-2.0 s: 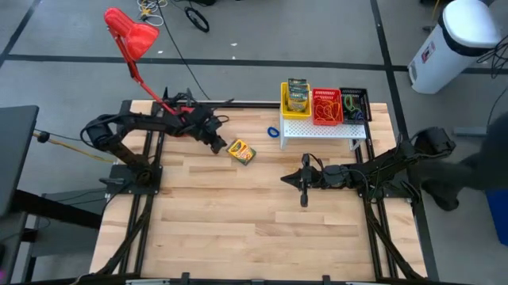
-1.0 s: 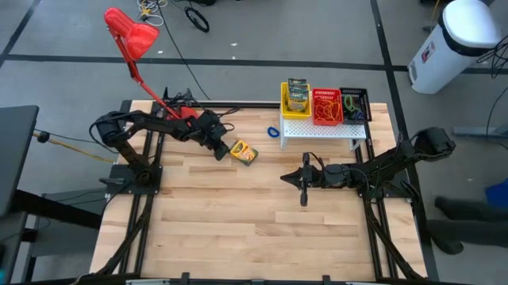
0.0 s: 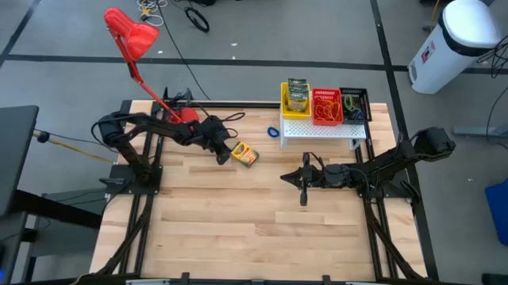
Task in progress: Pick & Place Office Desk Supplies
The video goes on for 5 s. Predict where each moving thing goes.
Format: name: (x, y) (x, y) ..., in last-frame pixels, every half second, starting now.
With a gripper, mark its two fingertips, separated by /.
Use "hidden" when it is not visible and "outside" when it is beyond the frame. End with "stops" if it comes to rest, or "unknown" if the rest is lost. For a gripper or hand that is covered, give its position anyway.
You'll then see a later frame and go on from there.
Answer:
yellow crayon box: (245, 154) (243, 153) (243, 154) (244, 154) (245, 158) (244, 154) (244, 147) (244, 149) (247, 154) (252, 161) (254, 164)
robot's left gripper: (231, 152)/(231, 152) (231, 145)/(231, 145) (234, 148)/(234, 148) (235, 141)/(237, 145) (240, 148)/(242, 152) (240, 145)/(240, 145) (240, 141)/(240, 141) (241, 142)/(241, 142) (246, 148)/(246, 148) (250, 159)/(250, 159) (252, 163)/(252, 163)
robot's right gripper: (280, 178)/(281, 177) (280, 178)/(281, 177) (280, 178)/(281, 177) (280, 178)/(280, 177) (280, 178)/(280, 177) (280, 178)/(280, 177) (280, 178)/(280, 177) (280, 178)/(280, 177) (279, 173)/(279, 171) (261, 171)/(266, 160) (256, 175)/(260, 162)

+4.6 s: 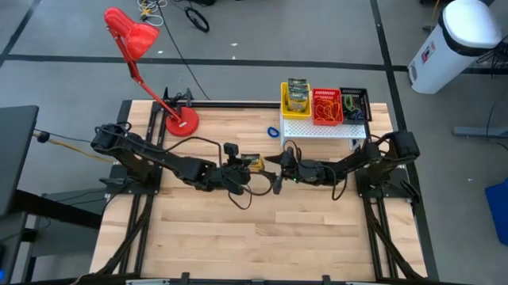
yellow crayon box: (252, 162) (254, 165) (254, 168) (254, 174) (253, 176) (253, 178) (253, 180) (252, 183) (253, 184) (254, 183) (258, 173)
robot's left gripper: (250, 160)/(250, 160) (252, 164)/(252, 164) (252, 163)/(252, 168) (234, 171)/(235, 179) (237, 177)/(237, 186) (244, 171)/(245, 184) (251, 177)/(251, 188) (249, 182)/(249, 189) (249, 183)/(249, 189) (249, 182)/(249, 189) (248, 173)/(249, 184)
robot's right gripper: (259, 171)/(264, 159) (254, 175)/(258, 162) (255, 170)/(257, 165) (256, 177)/(257, 171) (254, 179)/(255, 173) (255, 183)/(255, 177) (255, 184)/(255, 178) (258, 185)/(260, 173) (258, 188)/(261, 173) (252, 190)/(254, 179) (255, 184)/(255, 178)

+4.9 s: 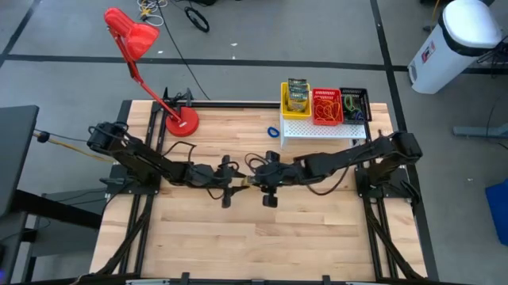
yellow crayon box: (254, 181) (275, 139) (297, 98) (297, 100) (297, 102) stops
robot's left gripper: (249, 176)/(249, 185) (244, 174)/(244, 185) (242, 176)/(242, 180) (236, 169)/(235, 172) (236, 171)/(235, 175) (235, 165)/(235, 168) (224, 163)/(224, 164) stops
robot's right gripper: (253, 186)/(253, 180) (278, 146)/(279, 140) (298, 106)/(299, 100) (296, 107)/(296, 101) (296, 107)/(297, 98) (298, 103)/(301, 91) (294, 149)/(295, 148) (291, 170)/(293, 167) (290, 167)/(296, 162) (292, 169)/(293, 169) (304, 155)/(304, 155)

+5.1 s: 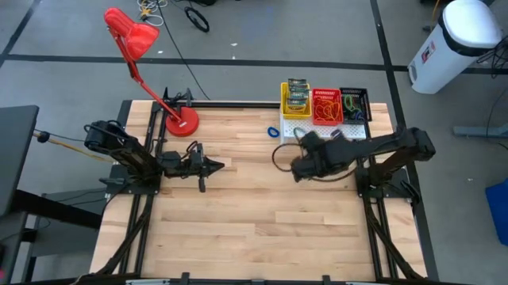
robot's left gripper: (225, 165)/(225, 166) (225, 165)/(225, 166) (225, 165)/(225, 166) (225, 165)/(225, 166) (225, 165)/(225, 166) (227, 161)/(227, 162) (246, 166)/(246, 166) (225, 158)/(225, 158) (223, 161)/(223, 161) stops
robot's right gripper: (311, 147)/(311, 146) (330, 103)/(330, 103) (335, 97)/(335, 96) (328, 101)/(335, 97) (306, 137)/(306, 137) (292, 166)/(292, 166) (293, 168)/(293, 167) (272, 154)/(272, 153) (251, 146)/(251, 146) (256, 144)/(256, 144) (266, 134)/(266, 133)

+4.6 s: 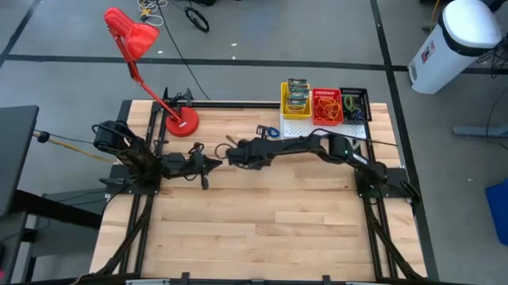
robot's right gripper: (260, 142)/(260, 142) (267, 133)/(267, 133) (269, 134)/(269, 134) (266, 139)/(267, 137) (268, 137)/(270, 133) (267, 136)/(268, 136) (266, 136)/(269, 130) stops

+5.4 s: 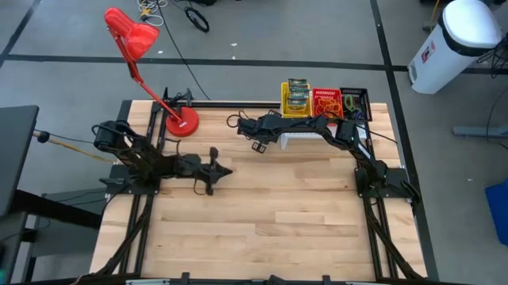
robot's left gripper: (233, 170)/(233, 171) (232, 171)/(232, 172) (244, 166)/(244, 166) (240, 155)/(240, 156) (223, 156)/(223, 157) (223, 158)/(223, 158) (224, 161)/(224, 162) stops
robot's right gripper: (266, 133)/(269, 127) (265, 133)/(269, 127) (271, 133)/(271, 131) (268, 134)/(271, 128) (266, 136)/(271, 130) (263, 133)/(269, 130) (259, 132)/(266, 129) (264, 129)/(265, 129) (272, 131)/(272, 131) (273, 130)/(273, 130) (265, 136)/(265, 136)

